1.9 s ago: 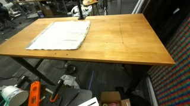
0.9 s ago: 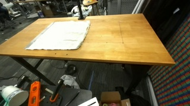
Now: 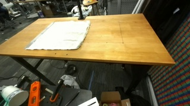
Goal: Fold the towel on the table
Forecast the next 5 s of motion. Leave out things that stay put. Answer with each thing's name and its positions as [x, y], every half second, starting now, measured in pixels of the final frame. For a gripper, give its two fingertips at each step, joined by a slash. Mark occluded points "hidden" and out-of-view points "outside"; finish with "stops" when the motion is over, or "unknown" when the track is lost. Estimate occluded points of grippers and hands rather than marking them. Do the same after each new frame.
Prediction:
gripper: outside [11, 9]/outside [48, 24]/[33, 17] [67, 32]/[56, 25] [77, 37]/[68, 30] [85, 40]/[76, 33] [85, 43]/[78, 37] [80, 45]/[72, 38] [80, 47]/[72, 40] [77, 46]/[72, 42] [73, 45]/[72, 44]

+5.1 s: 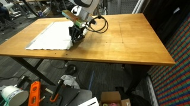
white towel: [59, 35] [57, 34] [55, 34] [54, 34] [53, 34] [52, 34] stops
gripper: [73, 44]/[72, 44] [70, 37]/[69, 37] [61, 33]/[60, 32] [52, 34]/[51, 34] [48, 35]/[47, 35] [44, 37]/[43, 36] [42, 37]/[41, 37] [39, 38]/[37, 38] [36, 38]/[35, 38] [36, 39]/[34, 39] [35, 40]/[33, 40]

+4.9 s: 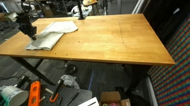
gripper: [35, 40]/[34, 40] [34, 41]/[33, 41] [34, 41]/[32, 41] [35, 40]/[33, 40] [33, 37]/[32, 37] [32, 37]/[30, 37] [33, 42]/[32, 42] [37, 47]/[36, 47] [40, 47]/[39, 47] [40, 47]/[39, 47] [35, 45]/[34, 45]

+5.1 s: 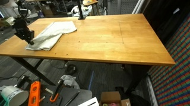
gripper: [33, 44]/[32, 45] [28, 46]/[26, 46] [25, 46]/[21, 47] [29, 31]/[20, 31] [45, 24]/[36, 22] [60, 24]/[52, 21] [72, 26]/[66, 23] [75, 30]/[69, 25] [76, 31]/[70, 26] [75, 32]/[72, 28] [73, 31]/[72, 30]

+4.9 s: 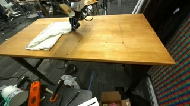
gripper: [73, 31]/[72, 30] [72, 30]/[71, 29] [69, 25]/[68, 24] [66, 23]/[65, 22] [64, 22]/[63, 21] [64, 23]/[63, 22] [67, 25]/[66, 24] [72, 28]/[71, 27] [73, 30]/[70, 27] [71, 31]/[68, 29] [68, 31]/[68, 31]

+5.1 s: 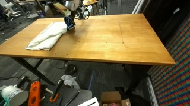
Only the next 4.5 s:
gripper: [68, 31]/[68, 31] [66, 25]/[65, 25] [59, 23]/[59, 23] [53, 24]/[53, 24] [51, 23]/[50, 23] [47, 23]/[47, 23] [45, 25]/[45, 25] [42, 25]/[42, 24] [44, 22]/[44, 22] [45, 21]/[45, 21]

